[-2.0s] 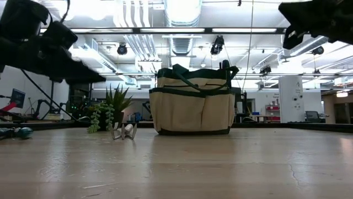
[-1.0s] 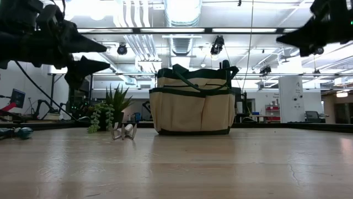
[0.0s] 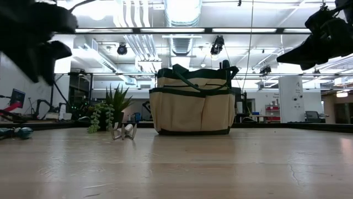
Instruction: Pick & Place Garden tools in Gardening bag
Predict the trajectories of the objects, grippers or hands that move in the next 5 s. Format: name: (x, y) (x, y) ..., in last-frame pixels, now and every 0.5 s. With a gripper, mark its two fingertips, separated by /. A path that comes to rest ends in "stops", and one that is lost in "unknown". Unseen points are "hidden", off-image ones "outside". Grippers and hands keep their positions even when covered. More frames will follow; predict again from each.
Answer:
green-handled pruning shears: (13, 133) (13, 133) (14, 133) (14, 133) (17, 133) (40, 120) (86, 80) (122, 42) (143, 45) (158, 44) (163, 58)
robot's left gripper: (49, 85)/(35, 83) (18, 115)/outside (7, 126)/outside (14, 134)/outside (16, 138)/(8, 141) (46, 126)/(42, 128) (103, 61)/(103, 62) (130, 14)/(131, 12) (144, 25)/(145, 23) (160, 26)/(161, 24) (165, 43)/(166, 42)

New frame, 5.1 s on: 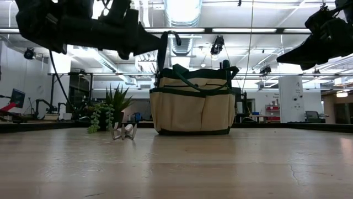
green-handled pruning shears: (164, 62) (163, 74) (159, 87) (154, 93) (148, 92) stops
tan and green gardening bag: (193, 101) (193, 101) (188, 102) (183, 102) stops
robot's left gripper: (165, 46)/(166, 45) (165, 57)/(166, 56) (162, 71)/(163, 71) (157, 76)/(159, 77) (148, 72)/(154, 71) (131, 68)/(135, 67) (121, 74)/(120, 71) (114, 83)/(110, 78) (116, 121)/(112, 121) (118, 136)/(115, 138) (119, 135)/(119, 136)

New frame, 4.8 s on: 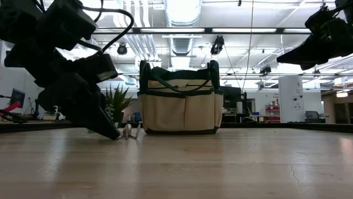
wooden-handled hand cultivator: (127, 131) (137, 124) (150, 128) (164, 140) (163, 140) (163, 140) (163, 140) (165, 138) (191, 117) (221, 91) (225, 83)
robot's left gripper: (118, 136)/(117, 137) (122, 128)/(122, 128) (119, 86)/(119, 85) (137, 45)/(137, 45) (125, 87)/(123, 84) (145, 110)/(134, 101) (145, 150)/(133, 145) (148, 144)/(143, 141) (173, 102)/(173, 102) (206, 61)/(206, 61) (211, 44)/(211, 44)
robot's right gripper: (277, 61)/(277, 61) (277, 61)/(277, 61) (277, 61)/(277, 61) (277, 59)/(277, 59) (271, 42)/(271, 42) (266, 57)/(266, 57) (266, 57)/(266, 57) (265, 54)/(265, 54) (270, 50)/(270, 50) (273, 46)/(273, 46) (265, 55)/(253, 59)

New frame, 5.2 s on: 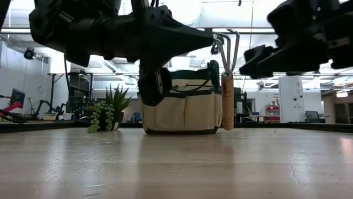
wooden-handled hand cultivator: (227, 78) (228, 77) (228, 77) (233, 84) (231, 62) (216, 51) (214, 56) (208, 55) (199, 63) (201, 77) (206, 87)
robot's left gripper: (211, 42)/(211, 42) (211, 38)/(211, 38) (211, 37)/(211, 37) (211, 38)/(211, 33) (210, 57)/(208, 33) (208, 54)/(202, 27) (169, 32)/(163, 10) (147, 31)/(142, 12) (147, 32)/(141, 13) stops
robot's right gripper: (257, 68)/(241, 72) (231, 79)/(216, 80) (225, 72)/(214, 74) (223, 73)/(218, 74) (223, 47)/(218, 49) (208, 40)/(206, 40) (207, 49)/(207, 49) (201, 41)/(201, 41) (190, 47)/(190, 47) (192, 62)/(192, 62) (195, 75)/(196, 74)

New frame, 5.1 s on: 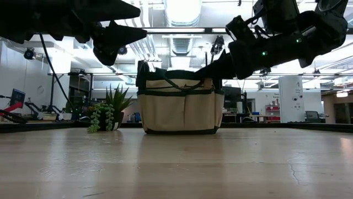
robot's left gripper: (146, 34)/(140, 15) (145, 39)/(139, 21) (145, 45)/(139, 27) (137, 39)/(122, 16) (28, 58)/outside outside outside outside outside outside (16, 103)/(8, 104)
robot's right gripper: (195, 75)/(196, 75) (197, 49)/(199, 51) (206, 14)/(206, 20) (208, 17)/(207, 24) stops

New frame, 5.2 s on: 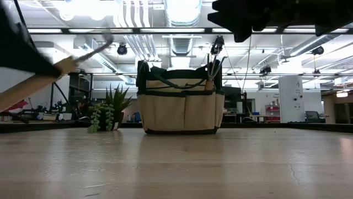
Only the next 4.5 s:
wooden-handled hand cultivator: (55, 71) (81, 49) (106, 27) (131, 5) (137, 7) (137, 7) (143, 9) (157, 19) (167, 45) (169, 59)
robot's left gripper: (64, 74)/(63, 73) (112, 39)/(115, 36) (135, 8)/(140, 5) (134, 5)/(138, 4) (137, 7)/(142, 6) (140, 7)/(144, 6) (140, 8)/(147, 6) (135, 8)/(151, 0) outside outside
robot's right gripper: (211, 8)/(207, 17) outside/(206, 1) outside/(162, 9) outside outside/(141, 4) outside/(140, 2) outside/(139, 2) (154, 12)/(155, 15) (162, 40)/(163, 40) (164, 57)/(165, 56)

